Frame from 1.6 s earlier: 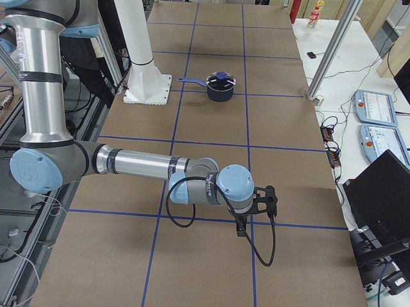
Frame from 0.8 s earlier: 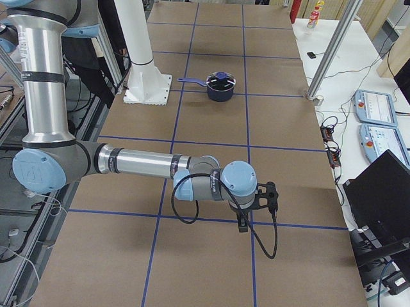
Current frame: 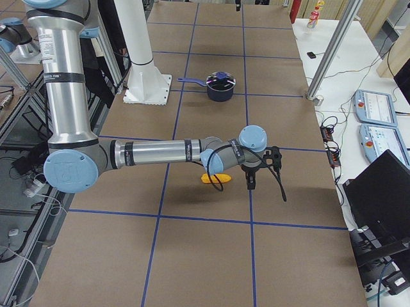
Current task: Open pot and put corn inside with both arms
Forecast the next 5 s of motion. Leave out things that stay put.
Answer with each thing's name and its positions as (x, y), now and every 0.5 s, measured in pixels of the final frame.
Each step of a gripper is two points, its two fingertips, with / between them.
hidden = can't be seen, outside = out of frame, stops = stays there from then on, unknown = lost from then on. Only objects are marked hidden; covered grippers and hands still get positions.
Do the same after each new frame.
yellow corn cob: (216, 178) (216, 178) (216, 178) (216, 178) (216, 178) (216, 177) (217, 175) (218, 173) (222, 168) (226, 163) (229, 144)
glass lid with blue knob: (221, 80) (221, 80) (221, 80) (221, 80) (221, 80) (221, 80) (221, 80) (221, 80) (221, 80) (221, 80) (225, 69)
robot's left gripper: (239, 8)/(238, 11) (233, 25)/(233, 30) (225, 36)/(226, 42) (222, 49)/(224, 55) (221, 57)/(222, 64) (224, 63)/(225, 71) (227, 67)/(228, 75) (226, 69)/(228, 77) (222, 72)/(223, 80) (222, 75)/(222, 81) (223, 66)/(223, 71)
robot's right gripper: (249, 165)/(250, 186) (239, 159)/(240, 178) (227, 163)/(228, 180) (220, 166)/(222, 183) (216, 168)/(218, 184) (214, 170)/(216, 185) (215, 173)/(216, 182) (216, 171)/(217, 177) (220, 165)/(221, 172) (224, 160)/(225, 167) (232, 144)/(232, 150)

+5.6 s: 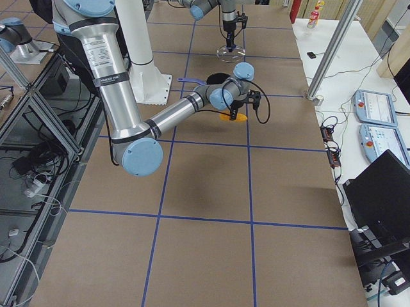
yellow corn cob: (233, 117) (228, 104) (222, 91) (217, 79) (219, 77) (220, 77) (220, 78) (220, 80) (219, 86) stops
glass lid with blue knob: (231, 53) (230, 49) (230, 44) (229, 40) stops
robot's left gripper: (232, 47)/(230, 52) (237, 38)/(234, 42) (237, 35)/(234, 39) (233, 35)/(230, 39) (230, 35)/(227, 38) (230, 35)/(227, 39) (230, 36)/(227, 39) (231, 33)/(227, 38) (232, 29)/(227, 33) (232, 28)/(228, 31) (235, 21)/(231, 24)
robot's right gripper: (232, 115)/(231, 120) (227, 97)/(226, 102) (221, 83)/(220, 88) (217, 77)/(216, 82) (218, 75)/(217, 79) (220, 75)/(219, 79) (220, 76)/(219, 80) (220, 79)/(219, 83) (219, 81)/(218, 85) (222, 77)/(220, 87) (244, 92)/(245, 104)

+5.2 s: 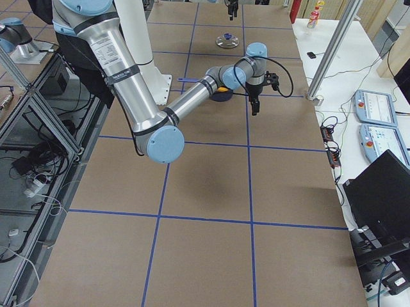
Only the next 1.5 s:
robot's left gripper: (236, 18)/(232, 21) (239, 7)/(234, 11) outside/(237, 0) outside
robot's right gripper: (250, 101)/(253, 114) (254, 136)/(259, 152) (248, 169)/(253, 189) (246, 182)/(249, 203)

